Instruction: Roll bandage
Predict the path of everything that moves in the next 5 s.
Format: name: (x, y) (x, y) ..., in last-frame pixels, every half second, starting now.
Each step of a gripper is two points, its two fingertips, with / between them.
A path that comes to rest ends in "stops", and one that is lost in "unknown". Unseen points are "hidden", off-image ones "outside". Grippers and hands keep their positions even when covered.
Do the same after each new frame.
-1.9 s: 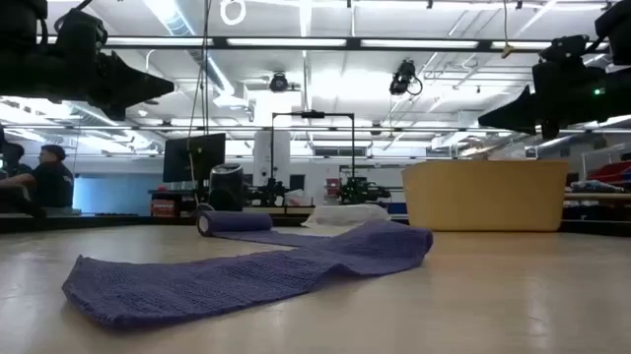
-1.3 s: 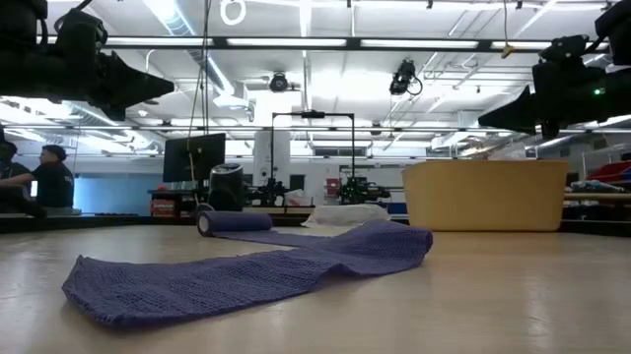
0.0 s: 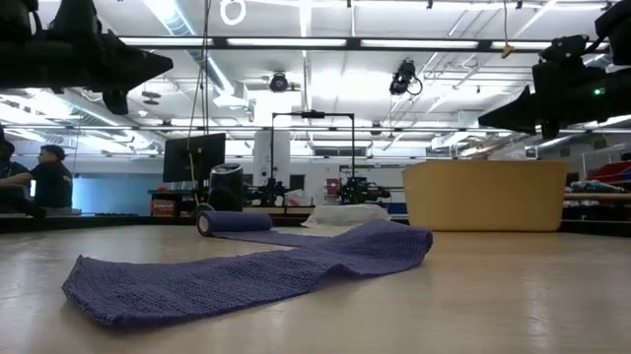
purple bandage: (264, 265) (264, 265) (264, 265) (264, 265) (264, 265) (264, 265) (264, 265) (276, 262) (345, 187) (449, 177) (449, 192)
robot's left gripper: (173, 64)/(172, 63) (180, 99)/(177, 95) (160, 55)/(158, 53) outside (138, 70)/(136, 69) (77, 245)/(47, 255) (95, 265)/(45, 288) (128, 254)/(126, 255) (360, 59)/(360, 59) (458, 13)/(458, 13) (494, 15)/(494, 15)

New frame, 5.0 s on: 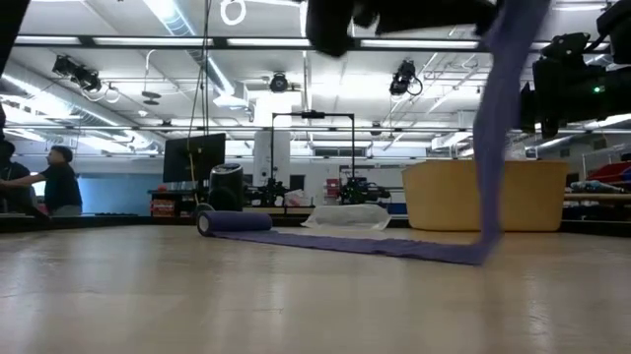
purple bandage: (449, 192) (442, 217) (436, 242) (434, 252) stops
robot's left gripper: (494, 15)/(494, 15) outside outside outside outside outside outside outside outside (225, 148)/(225, 148) (202, 201)/(211, 189)
robot's right gripper: (479, 119)/(479, 119) (479, 118)/(479, 118) (479, 118)/(479, 118) (479, 118)/(479, 118) (479, 118)/(479, 118) (479, 118)/(479, 118) (479, 118)/(479, 118) (478, 113)/(478, 113) (480, 82)/(480, 83) (472, 78)/(472, 79) (465, 83)/(461, 90)

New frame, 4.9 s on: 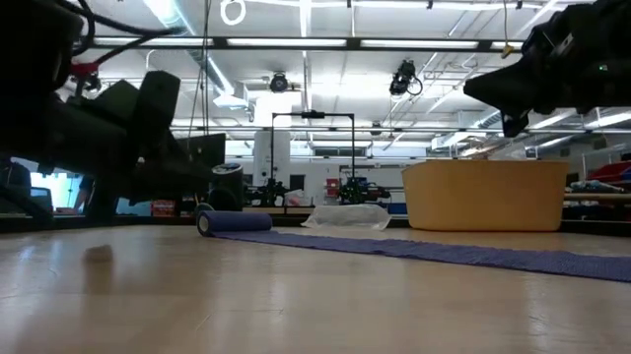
purple bandage: (434, 252) (434, 252) (434, 252) (434, 252) (434, 252) (435, 252) (436, 252) (437, 252) (432, 250) (416, 246) (399, 235)
robot's left gripper: (205, 189)/(213, 180) (205, 213)/(218, 201) (219, 182)/(230, 166) (210, 191)/(215, 176) (189, 202)/(200, 197) (195, 221)/(212, 206) (205, 223)/(223, 208) (214, 231)/(232, 218) (221, 226)/(237, 216) (252, 205)/(253, 204) (273, 163)/(273, 163)
robot's right gripper: (465, 86)/(462, 91) (461, 91)/(456, 100) (454, 103)/(450, 113) (445, 93)/(439, 104) (442, 92)/(435, 103) (439, 86)/(432, 97) (438, 87)/(432, 97) (437, 88)/(431, 98) (436, 91)/(431, 100) (436, 91)/(431, 100) (423, 82)/(419, 92)

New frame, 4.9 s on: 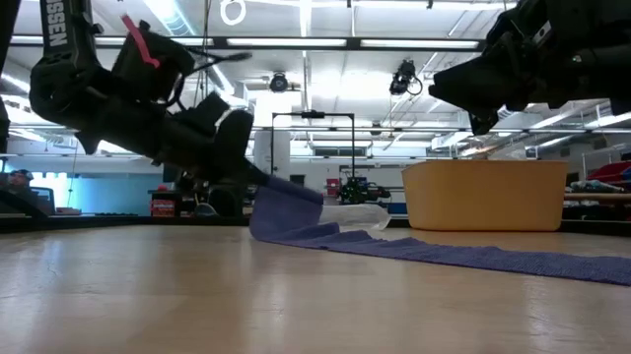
purple bandage: (409, 243) (360, 201) (339, 180) (340, 175) (343, 173) (345, 170) (346, 167) (348, 160) (358, 154) (348, 135) (319, 114)
robot's left gripper: (267, 179)/(267, 179) (271, 80)/(271, 80) (268, 61)/(268, 61) (267, 53)/(267, 53) (271, 51)/(271, 51) (272, 52)/(272, 48) (283, 47)/(281, 36) (285, 20)/(284, 18) outside outside outside
robot's right gripper: (432, 80)/(427, 91) (387, 91)/(387, 92) (343, 65)/(343, 65) (356, 70)/(356, 70) (354, 50)/(353, 53) (356, 44)/(355, 46) (358, 45)/(358, 45) (359, 35)/(358, 38) outside outside/(397, 2) (405, 15)/(398, 24)

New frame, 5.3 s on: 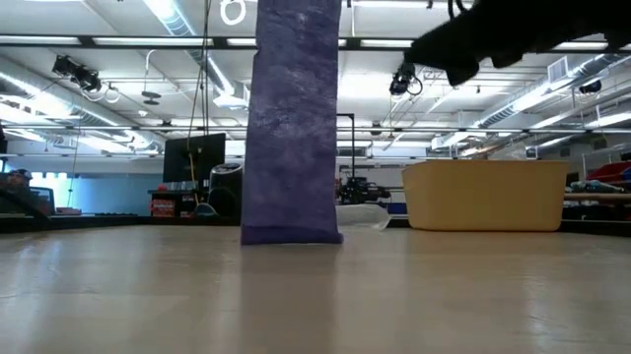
purple bandage: (293, 103) (294, 87) (296, 73) (297, 71) (304, 71) (311, 70) (312, 68) (310, 65) (307, 54) (330, 25) (325, 44)
robot's left gripper: outside outside outside outside outside outside outside outside outside outside (269, 27)/(269, 27)
robot's right gripper: (413, 50)/(405, 59) (339, 112)/(337, 115) (337, 181)/(334, 172) (375, 199)/(372, 192) (374, 174)/(374, 176) (352, 156)/(350, 164) (343, 157)/(341, 166) (309, 183)/(308, 190) (311, 157)/(311, 158) outside outside

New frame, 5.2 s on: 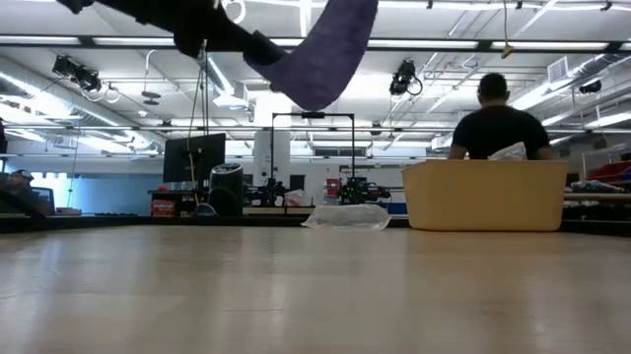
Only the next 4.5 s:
purple bandage: (323, 51) (301, 34) (294, 29) (297, 17) (300, 5) (308, 0) (289, 44) (250, 104) (223, 107) (227, 103)
robot's left gripper: (264, 46)/(265, 47) (253, 64)/(253, 64) (251, 61)/(251, 61) outside outside outside outside outside outside outside
robot's right gripper: outside outside outside outside outside outside (321, 23)/(331, 34) outside (359, 51)/(358, 52) (352, 80)/(352, 80)

